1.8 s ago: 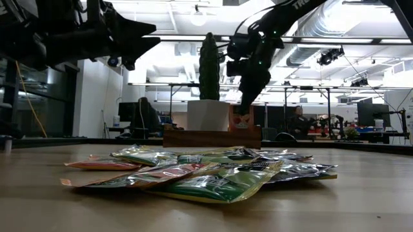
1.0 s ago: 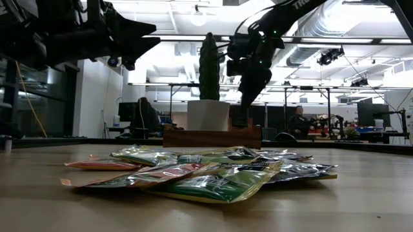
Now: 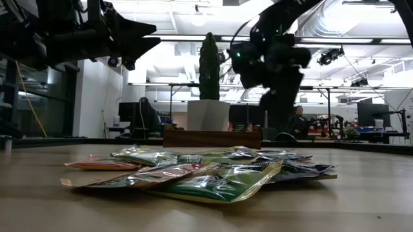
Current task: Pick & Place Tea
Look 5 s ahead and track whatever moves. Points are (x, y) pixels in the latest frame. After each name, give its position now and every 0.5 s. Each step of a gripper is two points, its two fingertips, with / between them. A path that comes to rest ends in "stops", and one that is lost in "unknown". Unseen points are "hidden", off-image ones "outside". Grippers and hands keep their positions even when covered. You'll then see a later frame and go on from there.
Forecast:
orange tea packet: (279, 155) (279, 155) (279, 155) (279, 155) (279, 155) (279, 155) (278, 152) (275, 146) (262, 126) (245, 100) (239, 99)
robot's right gripper: (290, 115)/(284, 125) (302, 137)/(294, 147) (281, 141)/(275, 149) (279, 145)/(272, 151) (285, 152)/(277, 158) (285, 160)/(279, 163) (278, 164)/(277, 164) (275, 151)/(274, 151) (267, 110)/(267, 110) (251, 86)/(251, 86) (245, 89)/(245, 89)

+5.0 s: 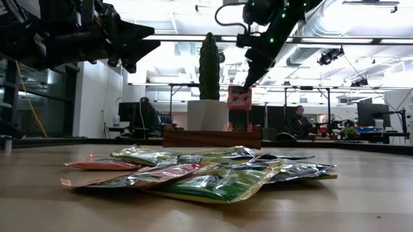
orange tea packet: (239, 99) (239, 114) (240, 124) (241, 130) (241, 134) stops
robot's left gripper: (160, 28)/(154, 15) (160, 28)/(154, 15) (160, 28)/(154, 14) (160, 28)/(154, 14) (160, 28)/(153, 14) (153, 45)/(142, 29) (136, 41)/(124, 20) (116, 25)/outside (97, 22)/outside (34, 63)/outside (20, 79)/outside
robot's right gripper: (245, 89)/(245, 89) (241, 109)/(241, 109) (242, 112)/(242, 112) (243, 117)/(243, 117) (244, 116)/(245, 115) (247, 81)/(248, 82) (249, 52)/(247, 58) (242, 25)/(235, 37) (227, 55)/(226, 58) (216, 57)/(216, 57) (187, 87)/(187, 87)

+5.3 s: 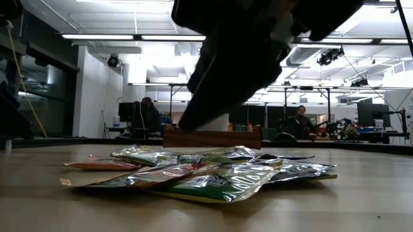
orange peach tea packet: (142, 177) (142, 177) (139, 175) (111, 179) (101, 182) (92, 193) (91, 191) (96, 186) (116, 182) (136, 179) (148, 179)
green and yellow tea packet: (216, 183) (216, 183) (215, 179) (211, 187) (215, 192) (237, 197) (243, 198) (245, 198) (251, 201) (256, 203) (260, 205)
olive green tea packet: (218, 157) (218, 157) (216, 157) (212, 160) (210, 160) (208, 160) stops
dark foil tea packet: (289, 171) (289, 171) (287, 170) (285, 171) (282, 170) (270, 169) (267, 169) (266, 169) stops
robot's left gripper: (15, 81)/outside (20, 89)/outside (48, 124)/(26, 71) (40, 128)/(21, 69) (14, 155)/(15, 97) outside/(2, 145) outside/(21, 148) (46, 190)/(74, 142) (69, 181)/(88, 149) (86, 163)/(86, 162) (94, 162)/(94, 162)
robot's right gripper: (186, 126)/(186, 126) (182, 150)/(182, 150) (181, 154)/(181, 154) (167, 190)/(167, 190) (160, 186)/(160, 186) (169, 197)/(169, 197) (144, 177)/(144, 177) (137, 169)/(137, 169) (131, 162)/(131, 162) stops

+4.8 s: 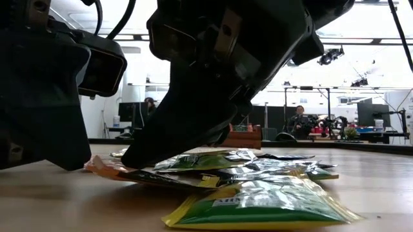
orange peach tea packet: (148, 177) (148, 182) (132, 186) (116, 186) (116, 186) (116, 186) (116, 186) (107, 184) (88, 184) (80, 182) (78, 179)
robot's left gripper: (87, 163)/(87, 163) (107, 160)/(107, 160) (93, 161)/(93, 161) (51, 134)/(51, 134) (61, 103)/(62, 99) (68, 103)/(78, 56) (49, 110)/(61, 51) (20, 116)/(29, 52) (0, 155)/(19, 95) (23, 164)/(50, 92) (53, 161)/(71, 124)
robot's right gripper: (130, 160)/(130, 160) (131, 160)/(131, 160) (135, 164)/(135, 164) (133, 87)/(133, 87) (170, 70)/(170, 70) (162, 107)/(162, 107) (162, 131)/(162, 131) (161, 176)/(161, 176) (146, 185)/(146, 185) (132, 176)/(132, 176) (130, 175)/(130, 175)

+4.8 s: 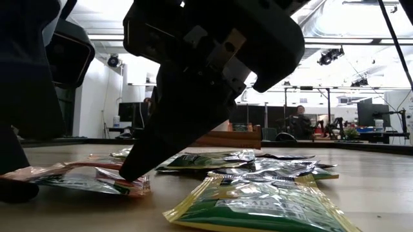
orange peach tea packet: (77, 180) (78, 177) (83, 172) (103, 157) (124, 141) (144, 100) (147, 93) (152, 49) (171, 24) hidden hidden
robot's left gripper: (45, 165)/(75, 103) (60, 157)/(61, 154) (52, 162)/(52, 162) (70, 140)/(70, 140) (102, 102)/(102, 102) (131, 52)/(131, 52) (130, 55)/(130, 55) (129, 45)/(131, 32) (114, 16)/(117, 5) (110, 34)/(116, 23) outside
robot's right gripper: (131, 175)/(131, 175) (129, 175)/(129, 175) (138, 122)/(138, 122) (156, 59)/(154, 70) (158, 54)/(154, 92) (167, 65)/(164, 95) (166, 78)/(166, 81) (165, 40)/(165, 41) (172, 13)/(172, 14) (237, 2)/(237, 3) outside

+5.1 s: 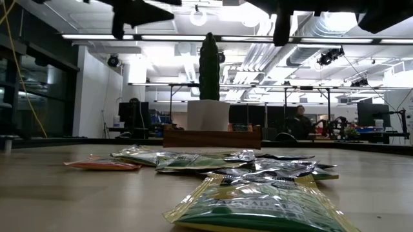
robot's left gripper: (175, 0)/outside outside outside outside outside outside outside outside outside outside outside

